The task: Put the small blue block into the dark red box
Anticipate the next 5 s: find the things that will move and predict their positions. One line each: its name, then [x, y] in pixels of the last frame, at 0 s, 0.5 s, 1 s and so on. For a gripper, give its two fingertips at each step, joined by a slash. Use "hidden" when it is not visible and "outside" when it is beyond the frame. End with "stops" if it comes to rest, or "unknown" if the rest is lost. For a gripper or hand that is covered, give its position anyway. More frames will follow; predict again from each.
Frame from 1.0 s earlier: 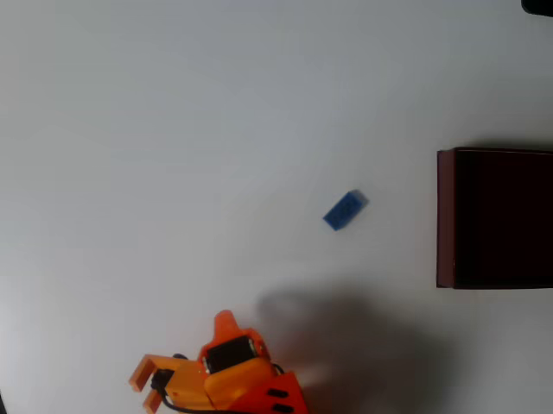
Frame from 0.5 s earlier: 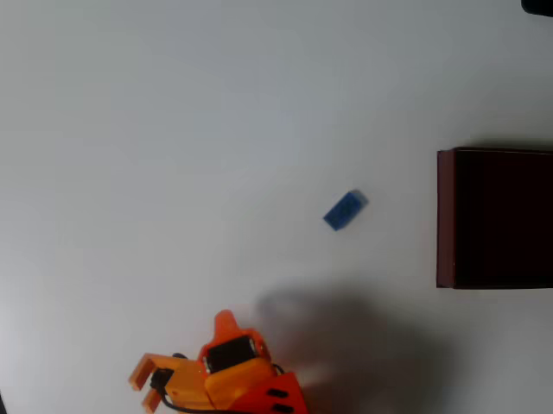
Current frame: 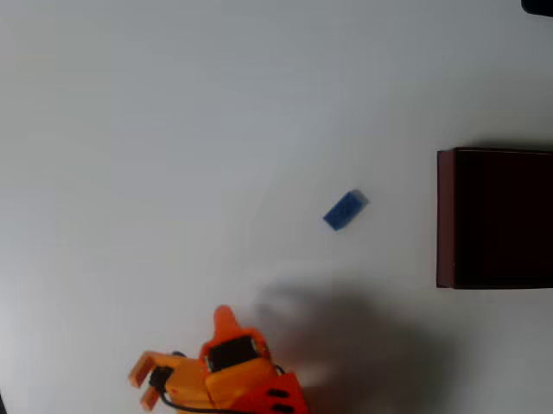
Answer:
small blue block: [344, 210] [344, 210] [344, 210] hidden hidden hidden hidden hidden hidden hidden [499, 235]
orange robot gripper: [223, 306]/[224, 313] [257, 281]/[240, 304] [307, 265]/[277, 277] [333, 249]/[302, 252] [342, 234]/[319, 228] [351, 218]/[336, 204] [353, 210]/[339, 197] [394, 202]/[376, 191] [458, 220]/[433, 209] [523, 237]/[491, 227] [365, 271]/[356, 278]

